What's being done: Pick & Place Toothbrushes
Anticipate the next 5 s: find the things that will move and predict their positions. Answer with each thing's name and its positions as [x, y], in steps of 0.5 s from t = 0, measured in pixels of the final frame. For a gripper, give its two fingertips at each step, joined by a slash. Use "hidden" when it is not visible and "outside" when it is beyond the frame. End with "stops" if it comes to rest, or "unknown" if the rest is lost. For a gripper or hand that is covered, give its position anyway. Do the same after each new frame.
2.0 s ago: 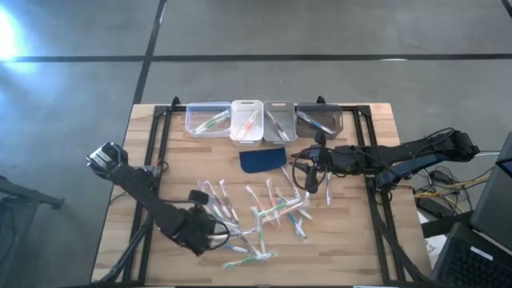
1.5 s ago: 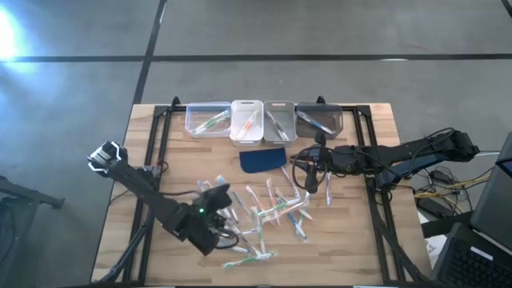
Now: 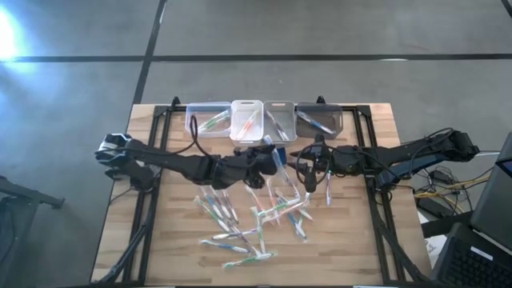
blue wrapped toothbrush: [278, 158] [281, 157] [282, 156] [283, 156] [283, 155] [282, 152] [280, 150] [288, 143] [300, 134] [313, 124] [319, 119]
robot's left gripper: [273, 144]/[273, 144] [277, 143]/[277, 142] [278, 142]/[278, 142] [279, 141]/[278, 141] [280, 142]/[278, 142] [275, 136]/[275, 142] [264, 146]/[265, 156] [239, 148]/[243, 157] [222, 146]/[227, 154] [217, 142]/[222, 151] [218, 143]/[223, 152]
robot's right gripper: [287, 163]/[290, 154] [285, 164]/[288, 154] [282, 163]/[285, 155] [282, 159]/[283, 156] [282, 156]/[283, 156] [283, 155]/[283, 155] [284, 153]/[284, 153] [287, 147]/[287, 146] [297, 134]/[298, 133] [318, 125]/[318, 124] [323, 122]/[324, 121]

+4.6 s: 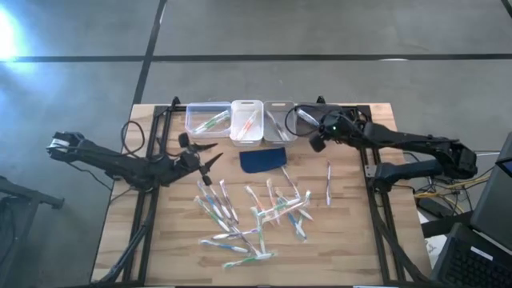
robot's right gripper: [318, 126]/[319, 125] [325, 120]/[326, 119] [323, 120]/[324, 120] [322, 123]/[322, 122] [321, 123]/[322, 122] [322, 124]/[323, 124] [322, 126]/[324, 122] [321, 123]/[326, 115] [325, 112]/[330, 107] [313, 104]/[316, 101] [310, 121]/[310, 120]

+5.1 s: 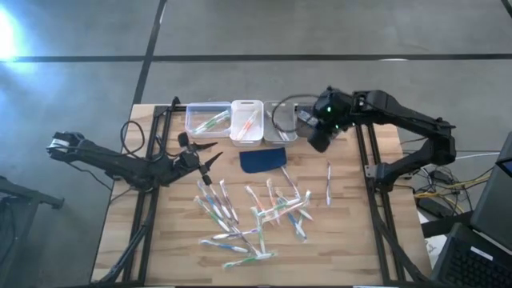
gray wrapped toothbrush: [329, 183] [329, 183] [329, 183] [329, 183] [329, 183] [329, 183] [328, 184] [328, 185] [321, 186] [311, 180] [300, 155]
robot's right gripper: [314, 129]/[314, 129] [324, 154]/[324, 154] [338, 155]/[338, 155] [336, 159]/[335, 159] [332, 163]/[330, 162] [333, 171]/[327, 169] [330, 179]/[327, 177] [334, 181]/[333, 181] [332, 184]/[331, 183] [313, 169]/[312, 168] [300, 138]/[300, 138]

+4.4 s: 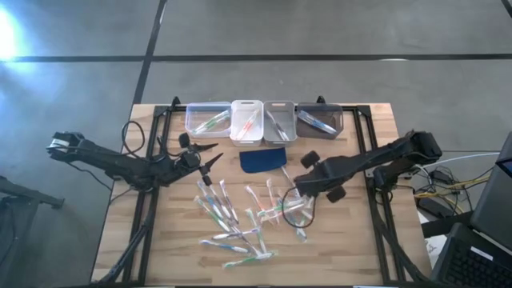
gray wrapped toothbrush: [313, 186] [303, 160] [292, 134] [282, 113] [275, 110] [275, 116] [276, 117] [276, 121] stops
robot's right gripper: [317, 176]/[317, 175] [301, 140]/[302, 139] [296, 130]/[296, 129] [289, 118]/[290, 117] [282, 115]/[283, 115] [280, 123]/[281, 123] [280, 123]/[281, 122] [280, 126]/[281, 126] stops

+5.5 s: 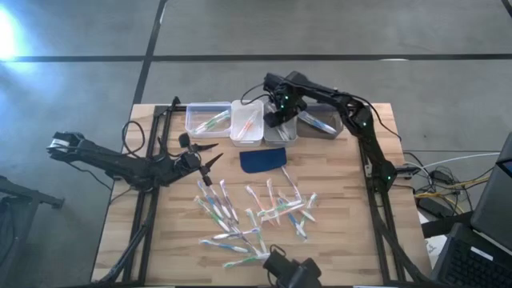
robot's right gripper: [279, 126]/[285, 123] [278, 122]/[285, 117] [277, 113]/[279, 110] [276, 116]/[276, 116] [283, 141]/[283, 141] [278, 173]/[278, 172] [290, 201]/[290, 201] [299, 204]/[299, 203] [295, 207]/[295, 207] [294, 211]/[294, 207] [294, 214]/[293, 206]

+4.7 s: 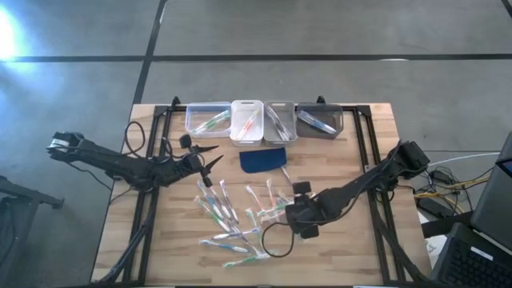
orange wrapped toothbrush: [282, 213] [282, 213] [282, 212] [280, 207] [278, 207] [275, 207] [271, 200] [268, 193] [265, 188] stops
robot's left gripper: [219, 146]/[223, 155] [219, 146]/[223, 155] [219, 146]/[223, 155] [219, 146]/[223, 155] [219, 146]/[223, 155] [219, 146]/[223, 155] [219, 147]/[223, 156] [225, 157]/[227, 167] [239, 167]/[239, 179] [264, 178]/[264, 190] [273, 182]/[272, 194]
robot's right gripper: [295, 212]/[294, 206] [295, 214]/[295, 205] [296, 213]/[296, 207] [296, 211]/[295, 209] [295, 209]/[295, 209] [291, 208]/[291, 207] [281, 202]/[281, 201] [274, 187]/[274, 186] [266, 184]/[266, 183] stops

